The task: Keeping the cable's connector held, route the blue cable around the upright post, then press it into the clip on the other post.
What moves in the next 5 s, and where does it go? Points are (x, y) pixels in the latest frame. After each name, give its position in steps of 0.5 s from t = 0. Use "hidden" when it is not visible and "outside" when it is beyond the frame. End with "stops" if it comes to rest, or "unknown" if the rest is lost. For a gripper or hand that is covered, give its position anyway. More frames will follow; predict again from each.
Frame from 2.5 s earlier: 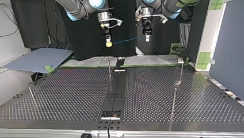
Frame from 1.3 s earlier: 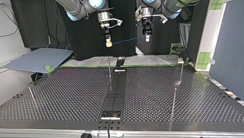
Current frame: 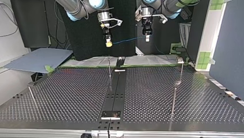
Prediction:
blue cable with connector: (142, 37) (142, 37) (142, 37) (142, 37) (142, 34) (143, 35) (144, 41) (144, 50) (145, 54) (148, 60) (156, 67)
robot's left gripper: (147, 40) (147, 40) (147, 40) (148, 40) (149, 36) (148, 38) (151, 41) (153, 52) (157, 56) (165, 63) (182, 71)
robot's right gripper: (109, 44) (109, 43) (110, 40) (110, 40) (110, 40) (110, 45) (112, 53) (111, 57) (112, 60) (113, 66) (116, 74)

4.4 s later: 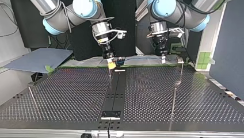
blue cable with connector: (146, 58) (154, 65) (159, 76) (161, 87) (164, 95) (163, 98) (161, 96) (158, 95) (156, 93) stops
robot's left gripper: (162, 61) (177, 68) (187, 82) (198, 97) (202, 108) (193, 106) (188, 104) (181, 100) (175, 98) (173, 97) (170, 95)
robot's right gripper: (112, 64) (115, 71) (120, 79) (124, 87) (125, 96) (128, 100) (128, 97) (127, 90) (122, 84) (119, 80) (117, 76)

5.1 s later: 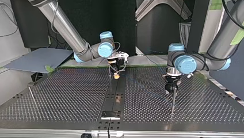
blue cable with connector: (154, 93) (153, 88) (153, 85) (152, 83) (152, 82) (152, 81) (152, 80) (152, 79) (151, 78) (151, 77) (150, 75)
robot's right gripper: (117, 74) (119, 68) (120, 62) (119, 55) (115, 51) (111, 49) (108, 47) (106, 45) (105, 47) (103, 43) (99, 43)

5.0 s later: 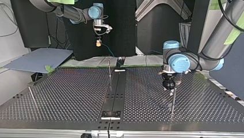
blue cable with connector: (150, 75) (149, 79) (148, 80) (148, 80) (149, 80) (150, 79) (152, 78) (153, 78) stops
robot's left gripper: (168, 91) (166, 89) (166, 89) (165, 88) (166, 85) (171, 83) (175, 80) (181, 81) (178, 80) (182, 79) (192, 76)
robot's right gripper: (99, 43) (97, 39) (97, 39) (97, 39) stops

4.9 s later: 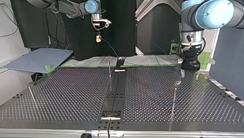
robot's left gripper: (190, 76) (189, 75) (190, 83) (193, 88) (181, 85) (182, 85) (183, 84) (181, 84) (182, 82) (186, 81) (184, 81)

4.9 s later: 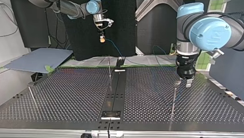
robot's left gripper: (185, 81) (173, 85) (152, 84) (143, 82) (152, 86) (152, 85) (154, 85) (154, 82) (155, 76) (151, 72) (146, 68)

